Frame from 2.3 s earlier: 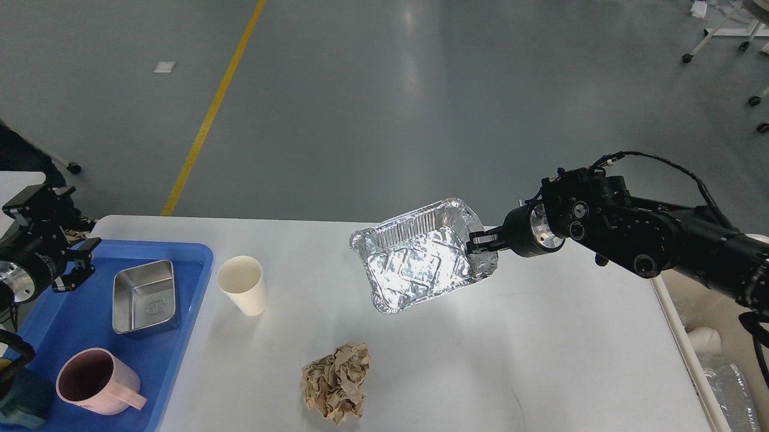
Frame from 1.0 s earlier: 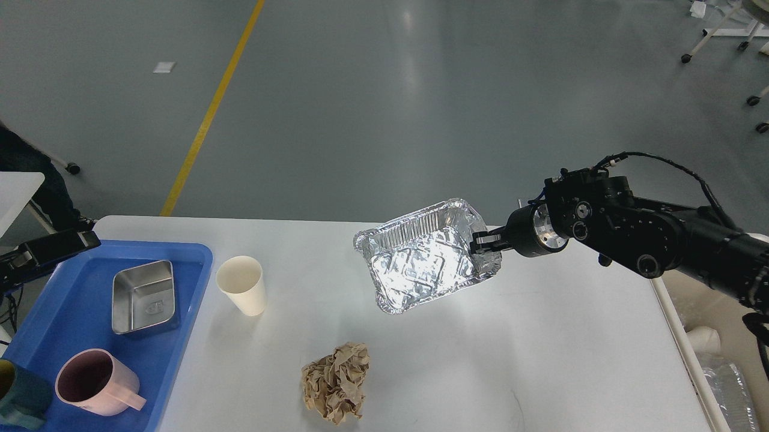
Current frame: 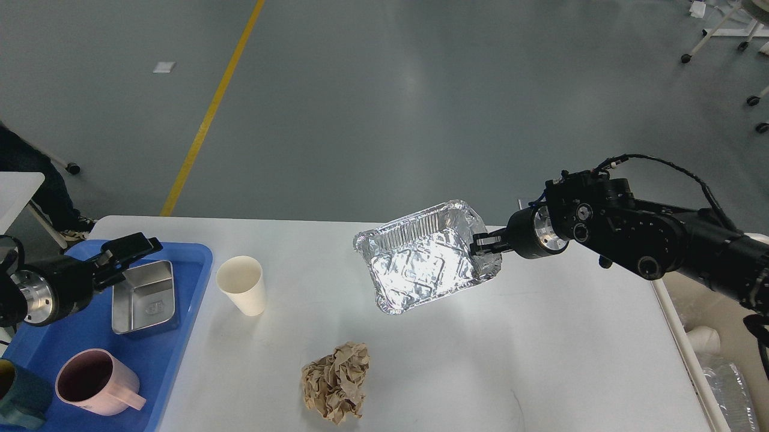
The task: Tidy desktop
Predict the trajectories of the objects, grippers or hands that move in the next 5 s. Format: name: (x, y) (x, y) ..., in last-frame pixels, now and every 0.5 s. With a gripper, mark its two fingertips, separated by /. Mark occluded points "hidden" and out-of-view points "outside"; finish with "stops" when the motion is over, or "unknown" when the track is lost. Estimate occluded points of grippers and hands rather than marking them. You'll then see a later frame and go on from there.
white paper cup: (243, 284) (243, 284) (242, 285) (242, 285) (239, 280) (228, 269) (185, 243) (159, 213) (243, 183) (355, 186) (408, 214)
robot's left gripper: (158, 243)/(123, 272) (200, 257)/(170, 284) (223, 265)/(200, 285) (228, 282)/(216, 292) (236, 286)/(236, 286) (206, 265)/(206, 265) (161, 250)/(161, 250) (124, 215)/(124, 215) (229, 181)/(229, 181) (339, 177)/(339, 177) (412, 209)/(411, 209)

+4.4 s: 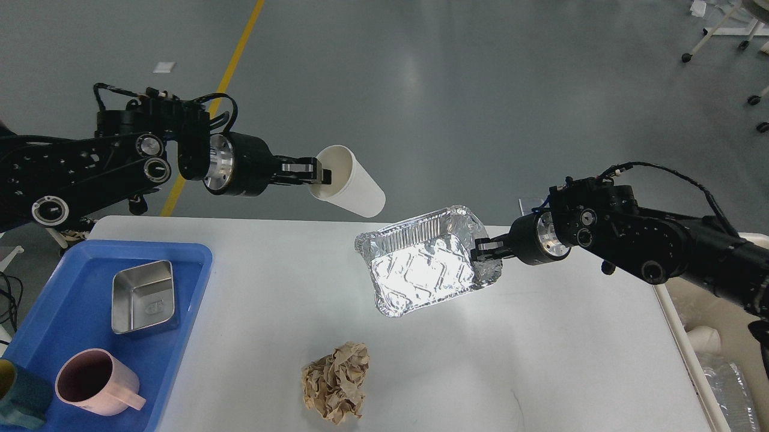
aluminium foil tray: (428, 262) (427, 262) (427, 262) (425, 262) (425, 262) (429, 264) (434, 269) (435, 272) stops
white paper cup: (347, 181) (400, 210) (432, 232) (425, 229) (439, 231) (451, 233) (455, 237) (453, 243) (455, 247) stops
robot's left gripper: (321, 174)/(321, 174) (406, 203)/(405, 203) (421, 219)/(420, 219) (414, 217)/(411, 216) (437, 217)/(404, 206) (448, 199)/(407, 190) (372, 172)/(333, 167) (256, 205)/(217, 206) (194, 246)/(153, 253) (174, 282)/(133, 291) (184, 292)/(144, 301)
robot's right gripper: (469, 254)/(469, 254) (468, 254)/(468, 254) (468, 254)/(468, 254) (466, 255)/(466, 255) (465, 255)/(465, 255) (468, 259)/(468, 259) (476, 261)/(476, 261) (476, 267)/(476, 267) stops

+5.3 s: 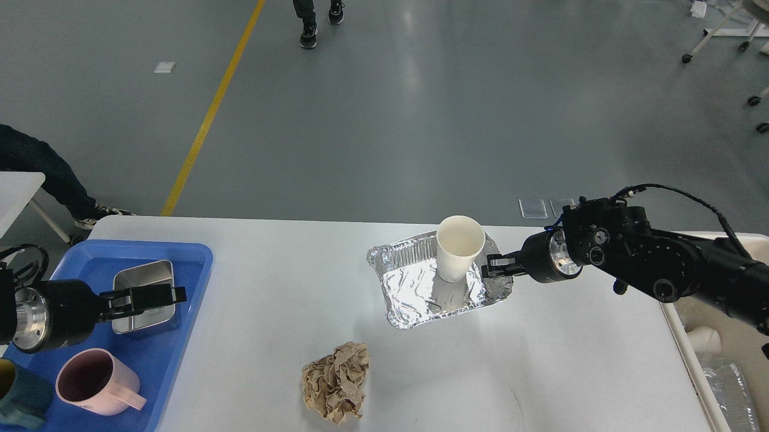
crumpled brown paper: (336, 382) (336, 382) (336, 382) (336, 382) (336, 382) (336, 382) (336, 382) (336, 382) (337, 384) (341, 390) (344, 397)
robot's left gripper: (185, 292)/(145, 301) (187, 291)/(147, 300) (191, 291)/(151, 300) (202, 292)/(163, 300) (215, 300)/(177, 308) (232, 304)/(195, 311) (243, 307)/(206, 314) (285, 334)/(249, 336) (333, 351)/(298, 348) (345, 371)/(315, 368) (336, 386)/(335, 386)

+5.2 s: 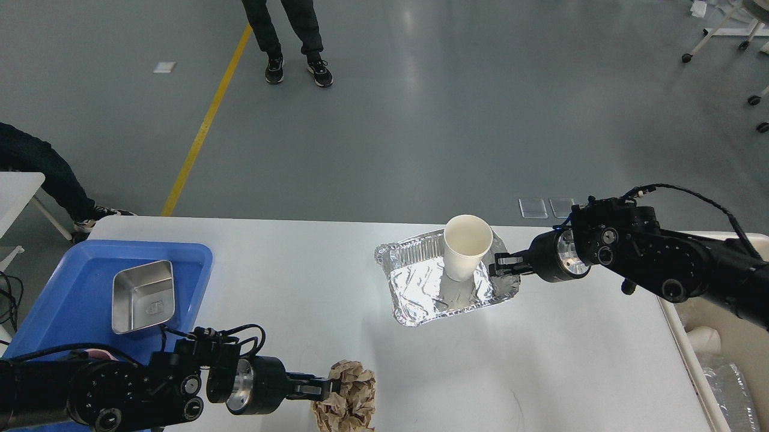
crumpled brown paper: (345, 400) (297, 371) (248, 338) (184, 290) (155, 259) (190, 256) (293, 247) (362, 244) (395, 250) (408, 263) (419, 278)
robot's left gripper: (339, 383)/(338, 383) (291, 359)/(289, 359) (241, 322)/(239, 322) (189, 280)/(187, 280) (107, 238)/(104, 239) (178, 238)/(176, 239) (281, 227)/(278, 226) (345, 226)/(341, 226) (409, 235)/(393, 233) (412, 238)/(377, 234) (388, 197)/(352, 202)

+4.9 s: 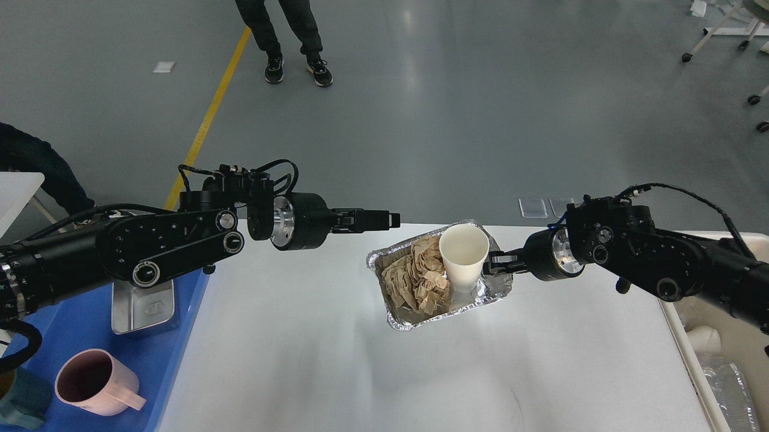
aluminium foil tray: (439, 276) (447, 279) (497, 268) (610, 244) (708, 240) (744, 267) (726, 309) (712, 346) stops
white paper cup: (464, 257) (472, 261) (524, 255) (643, 241) (740, 248) (768, 283) (751, 334) (730, 385) (732, 387) (733, 388) hidden
crumpled brown paper: (418, 277) (425, 278) (474, 263) (589, 232) (691, 224) (732, 253) (729, 300) (730, 346) (732, 348) stops
robot's left gripper: (397, 213)/(360, 214) (317, 136)/(292, 163) (176, 98)/(188, 145) (88, 114)/(128, 160) (79, 133)/(126, 172) (106, 150)/(154, 184) (107, 152)/(154, 186) (94, 148)/(144, 181) (73, 163)/(125, 194) (74, 178)/(126, 208) (104, 188)/(155, 218)
robot's right gripper: (481, 268)/(481, 268) (483, 277)/(483, 277) (524, 270)/(524, 270) (638, 270)/(638, 270) (743, 279)/(743, 279) outside outside (752, 242)/(762, 288) (688, 151)/(673, 196) (610, 115)/(561, 149) (616, 164)/(565, 192)

